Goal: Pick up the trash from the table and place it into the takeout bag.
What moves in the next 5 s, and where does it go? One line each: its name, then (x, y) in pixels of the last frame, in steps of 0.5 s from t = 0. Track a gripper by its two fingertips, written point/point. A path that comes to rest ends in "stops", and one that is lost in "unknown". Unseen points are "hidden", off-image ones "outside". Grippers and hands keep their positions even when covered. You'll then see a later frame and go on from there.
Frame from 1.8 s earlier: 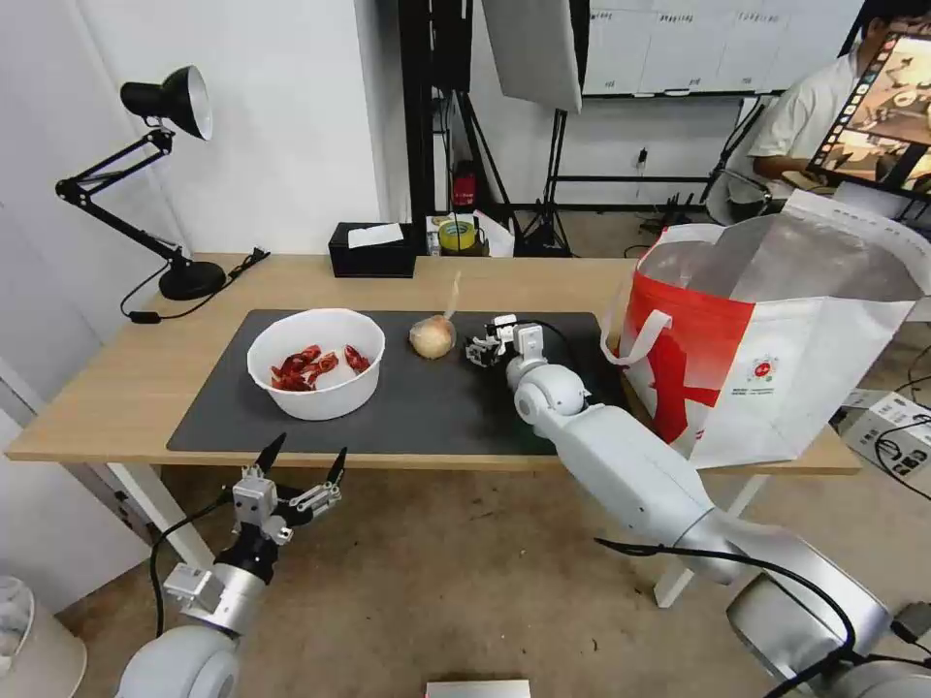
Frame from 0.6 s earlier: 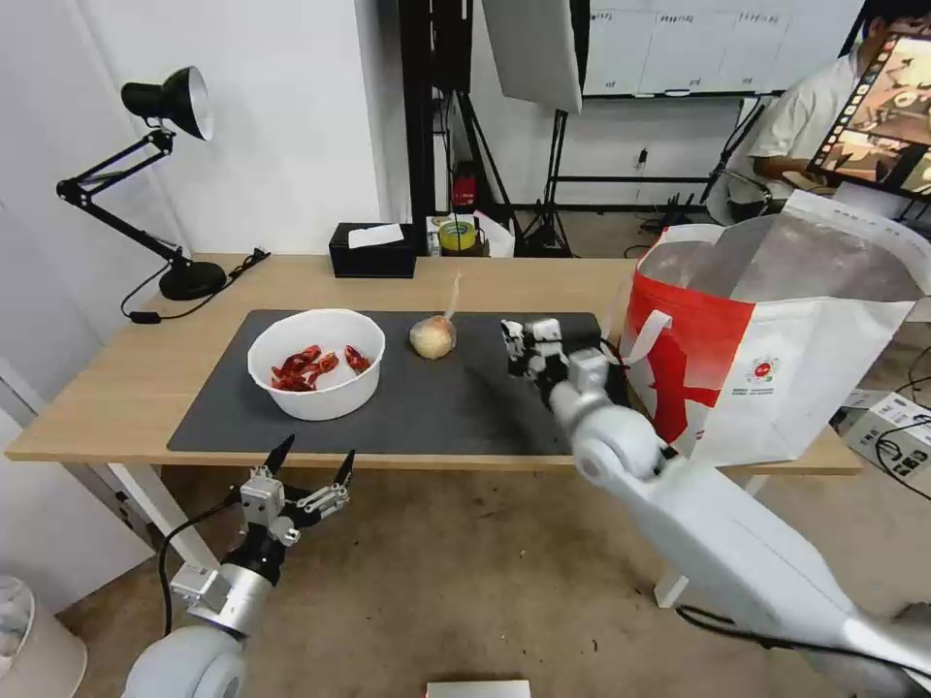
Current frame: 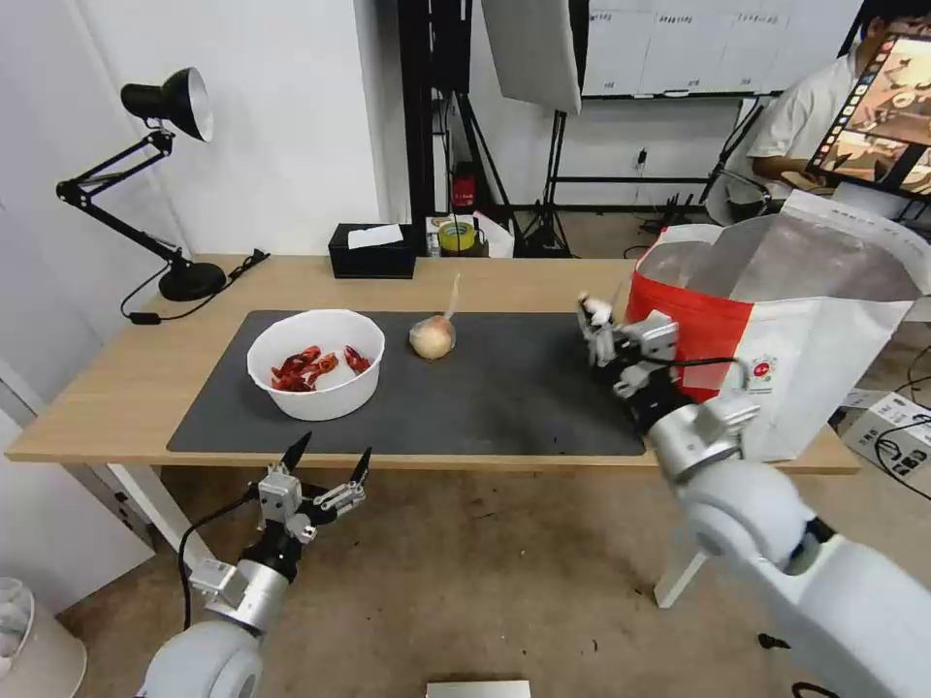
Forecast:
crumpled white tissue: (596, 310) (755, 217) (783, 228) hidden hidden hidden hidden hidden hidden hidden hidden
robot's left gripper: (308, 437)/(370, 451) (311, 440)/(373, 455) (312, 440)/(375, 455) (316, 440)/(379, 456) (319, 440)/(381, 457) (312, 437)/(376, 454) (305, 443)/(369, 460) (297, 448)/(361, 466) (291, 457)/(354, 475) stops
robot's right gripper: (586, 301)/(585, 301) (760, 204)/(760, 204) (777, 219)/(776, 219) (787, 223)/(740, 221) (788, 225)/(703, 220) (666, 255)/(594, 267) (655, 347)/(591, 366) (660, 440)/(598, 456) (642, 464)/(581, 479) (636, 456)/(575, 472) (590, 386)/(533, 410)

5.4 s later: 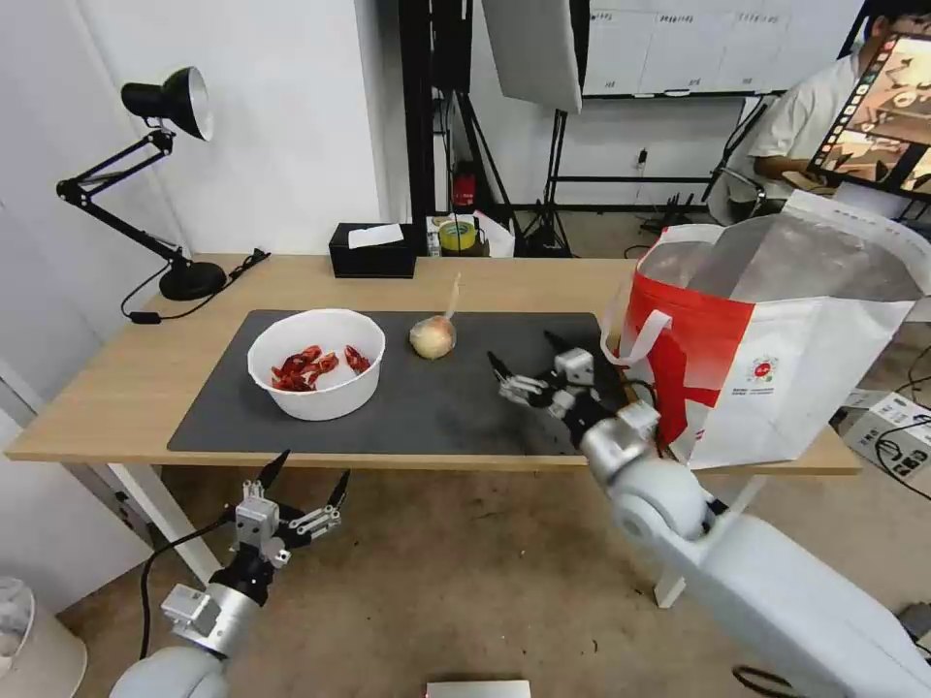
plastic cup with straw: (433, 334) (432, 334) (431, 334) (437, 331) (467, 315) (497, 298) (542, 279) (671, 230) (752, 213) hidden hidden
robot's left gripper: (286, 454)/(349, 474) (284, 457)/(347, 476) (279, 456)/(342, 474) (279, 453)/(342, 471) (279, 453)/(342, 471) (280, 454)/(343, 472) (292, 455)/(355, 475) (305, 456)/(368, 476) stops
robot's right gripper: (546, 335)/(491, 357) (481, 304)/(432, 318) (456, 309)/(410, 326) (452, 324)/(409, 343) (446, 332)/(412, 347) (447, 324)/(437, 328) (538, 285)/(533, 287) (678, 221)/(672, 221) (758, 227)/(752, 226) (771, 218)/(729, 213) (779, 230)/(699, 222)

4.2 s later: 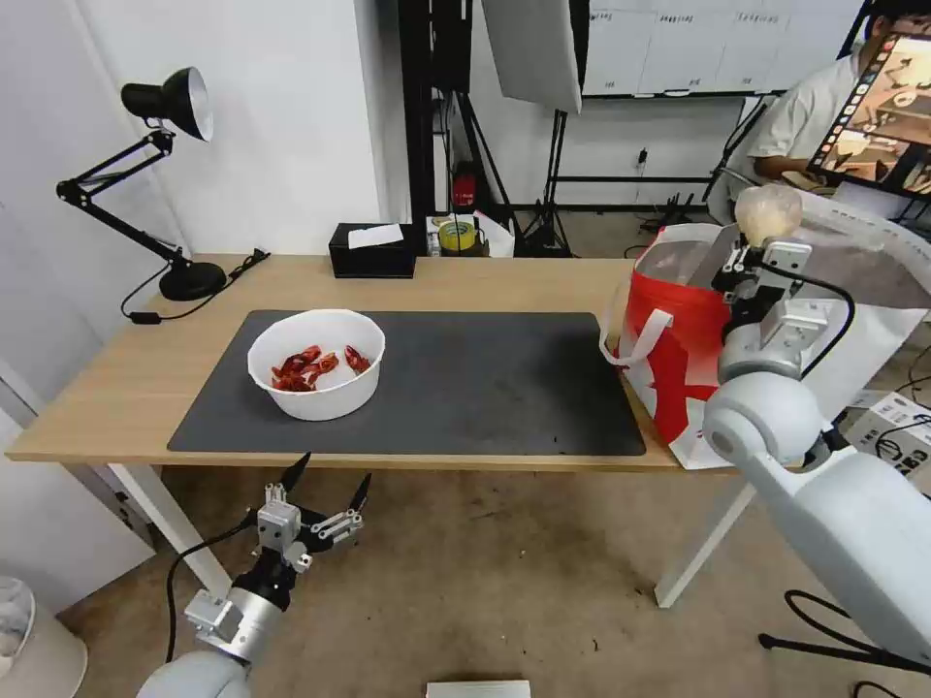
robot's left gripper: (307, 457)/(370, 477) (310, 459)/(372, 480) (308, 456)/(370, 476) (306, 454)/(369, 474) (301, 453)/(365, 472) (294, 454)/(358, 474) (296, 459)/(361, 479) (293, 460)/(358, 480) (262, 372)/(328, 393) (244, 337)/(306, 347) (231, 348)/(287, 344)
robot's right gripper: (762, 227)/(750, 226) (774, 223)/(714, 217) (778, 229)/(695, 221) (756, 206)/(674, 201) (646, 280)/(578, 298) (646, 393)/(586, 417) (650, 449)/(589, 472) stops

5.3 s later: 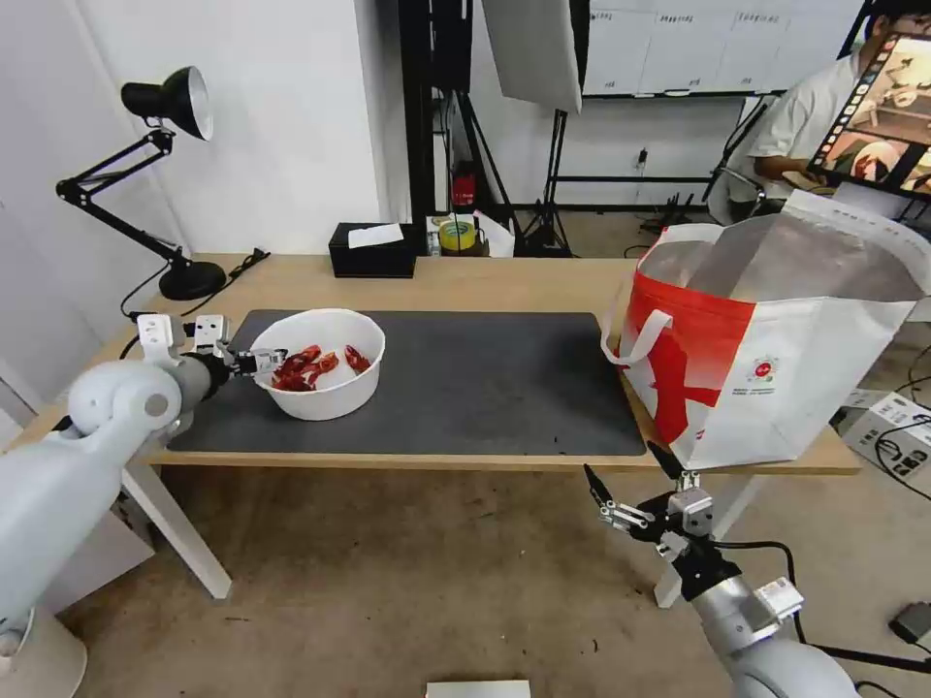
white bowl with crayfish shells: (317, 364) (317, 364) (317, 364) (320, 361) (337, 350) (354, 338) (417, 303) (492, 262) (596, 208) (701, 196) (733, 201)
robot's left gripper: (230, 353)/(286, 350) (235, 360)/(289, 352) (237, 358)/(286, 351) (255, 365)/(275, 363) (275, 365)/(275, 365) (297, 331)/(298, 331) (360, 285)/(360, 285) (436, 236)/(436, 236) (526, 189)/(526, 189) (616, 181)/(616, 181) (640, 170)/(640, 170)

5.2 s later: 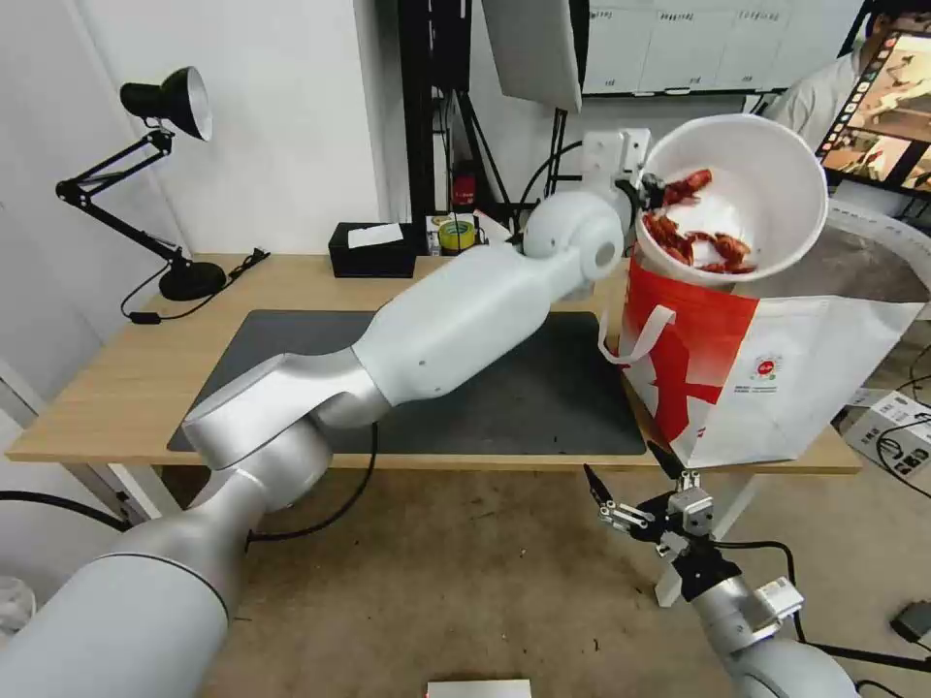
white bowl with crayfish shells: (732, 202) (729, 237) (742, 270) (708, 297) hidden hidden hidden hidden hidden hidden hidden
robot's left gripper: (653, 176)/(653, 176) (663, 203)/(664, 203) (674, 234)/(675, 234) (665, 250)/(678, 255) (654, 222)/(706, 241) (582, 184)/(647, 206) (471, 255)/(528, 271) (381, 331)/(434, 347) (318, 392)/(376, 406) (226, 436)/(294, 436) (220, 463)/(288, 460)

